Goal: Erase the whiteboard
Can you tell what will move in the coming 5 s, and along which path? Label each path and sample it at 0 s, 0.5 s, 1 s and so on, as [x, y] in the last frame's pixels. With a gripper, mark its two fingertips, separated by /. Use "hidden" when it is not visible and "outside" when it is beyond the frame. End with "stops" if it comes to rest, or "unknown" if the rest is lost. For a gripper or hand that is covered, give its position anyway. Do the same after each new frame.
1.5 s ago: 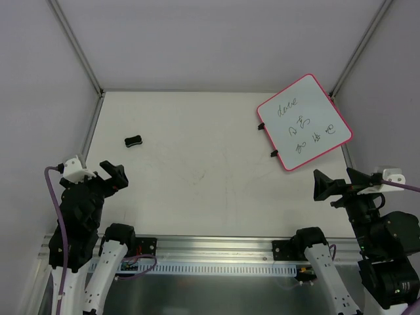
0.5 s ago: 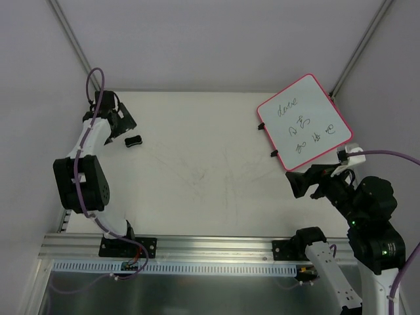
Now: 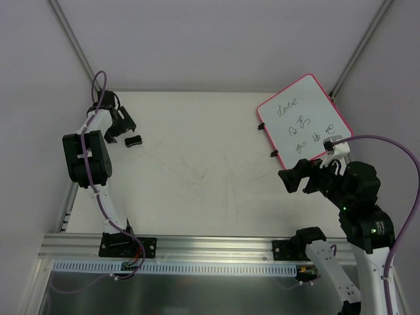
blue and black eraser: [133, 141] [148, 152] [164, 163] [171, 168] [171, 168] [171, 168] [174, 160] [190, 152] [208, 152] stops
robot's left gripper: [117, 141]/[133, 131] [139, 153]/[148, 148] [155, 153]/[173, 148] [156, 170]/[174, 163] [164, 171]/[173, 161] [167, 170]/[171, 165] [170, 160]/[173, 158] [187, 150]/[189, 149] [211, 149]/[212, 149] [203, 139]/[225, 142] [195, 143]/[211, 141]
robot's right gripper: [280, 171]/[303, 166] [277, 176]/[299, 171] [275, 178]/[296, 172] [271, 175]/[292, 170] [270, 175]/[290, 169] [270, 176]/[290, 170] stops

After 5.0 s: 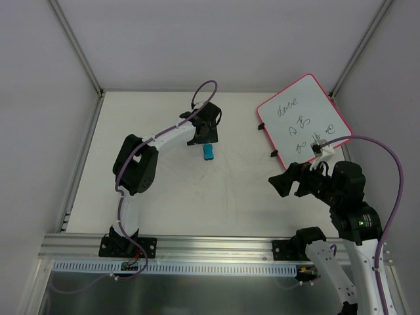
blue and black eraser: [208, 152] [195, 154] [181, 156] [161, 159] [150, 162] stops
red-framed whiteboard: [303, 123] [303, 123] [303, 123] [303, 123] [303, 123] [303, 123] [303, 123] [303, 121] [302, 120] [266, 125] [233, 137]
robot's left gripper: [195, 143]/[211, 141] [201, 151]/[211, 149] [199, 153]/[205, 153] [149, 162]/[155, 160] [139, 159]/[160, 153] [129, 150]/[153, 145] [127, 159]/[151, 155] [125, 159]/[149, 155] [125, 159]/[149, 156] [125, 159]/[149, 155] [128, 162]/[151, 154]
robot's right gripper: [270, 178]/[290, 173] [269, 180]/[288, 175] [269, 180]/[289, 175] [281, 163]/[304, 166] [314, 143]/[338, 155] [333, 133]/[351, 146] [325, 133]/[335, 138] [325, 139]/[329, 141] [325, 134]/[325, 134] [321, 115]/[321, 115] [257, 146]/[257, 146]

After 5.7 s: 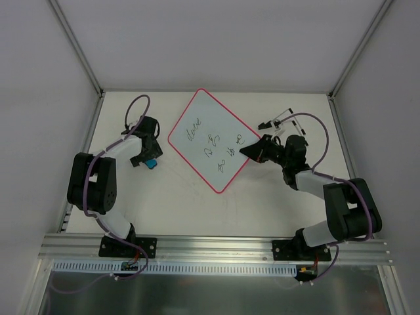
blue and black eraser: [149, 161] [149, 161] [149, 161] [149, 162] [174, 127] [196, 120] [186, 133] [186, 137] [203, 126] [196, 135] [209, 137]
robot's left gripper: [139, 164]/[154, 157] [142, 162]/[153, 156] [143, 163]/[151, 158] [146, 163]/[151, 159] [173, 127]/[178, 124] [197, 117]/[202, 114] [179, 137]/[184, 133] [185, 139]/[190, 135] [203, 123]/[208, 120] [190, 136]/[194, 133] [220, 135]/[226, 134]

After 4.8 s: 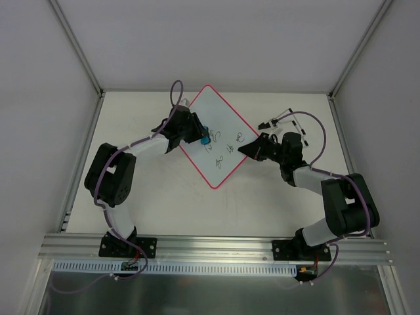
blue and black eraser: [204, 136] [214, 138] [210, 142] [215, 145] [233, 148] [224, 154] [219, 155] [226, 156] [233, 153] [233, 143] [236, 133]
red-framed whiteboard: [215, 136] [216, 135] [216, 135] [216, 134] [216, 134] [217, 134] [219, 132] stops
robot's left gripper: [203, 136]/[208, 134] [221, 135]/[227, 134] [202, 146]/[207, 144] [210, 145]/[215, 144] [233, 145]/[238, 146] [211, 158]/[216, 157] [214, 157]/[220, 156] [223, 157]/[229, 157] [234, 150]/[239, 152] [230, 141]/[235, 142] [233, 131]/[238, 133]

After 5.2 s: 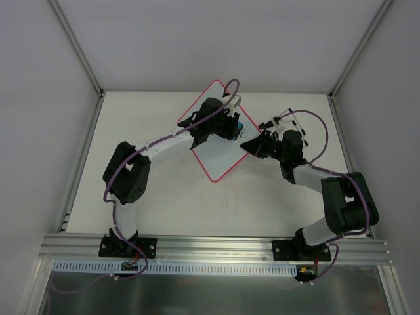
blue and black eraser: [237, 130] [241, 135] [234, 140] [209, 141] [203, 152] [202, 159] [169, 158] [148, 159] stops
red-framed whiteboard: [219, 131] [216, 133] [213, 136] [211, 137] [212, 136] [212, 136] [210, 138] [211, 137] [231, 123] [279, 99] [310, 95]
robot's left gripper: [234, 129]/[239, 132] [240, 133]/[245, 137] [239, 139]/[242, 144] [200, 141]/[206, 142] [196, 150]/[201, 148] [215, 164]/[220, 164] [157, 155]/[163, 152] [139, 162]/[154, 155] [128, 148]/[150, 139] [119, 160]/[142, 153] [117, 160]/[141, 153]
robot's right gripper: [241, 145]/[241, 145] [240, 147]/[240, 147] [237, 150]/[237, 150] [236, 150]/[237, 150] [237, 149]/[237, 149] [238, 148]/[238, 148] [237, 150]/[237, 150] [238, 150]/[238, 150] [247, 137]/[248, 137] [305, 110]/[305, 110] [330, 112]/[331, 112]

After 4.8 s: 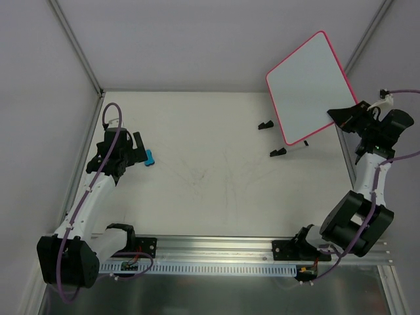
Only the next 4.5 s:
red-framed whiteboard: [311, 90] [308, 103] [304, 114] [301, 119] stops
robot's left gripper: [117, 160]/[141, 153] [117, 160]/[141, 153] [117, 160]/[141, 153] [117, 159]/[141, 152] [116, 158]/[140, 151] [116, 157]/[140, 150] [119, 157]/[143, 151] [101, 120]/[130, 113] [45, 106]/[84, 97] [39, 114]/[79, 105]
robot's right gripper: [330, 110]/[330, 110] [328, 119]/[328, 120] [325, 129]/[325, 129] [320, 136]/[321, 136] [316, 144]/[320, 145] [315, 147]/[323, 151] [330, 144]/[350, 155] [353, 101]/[386, 109] [346, 94]/[383, 96] [342, 95]/[380, 94]

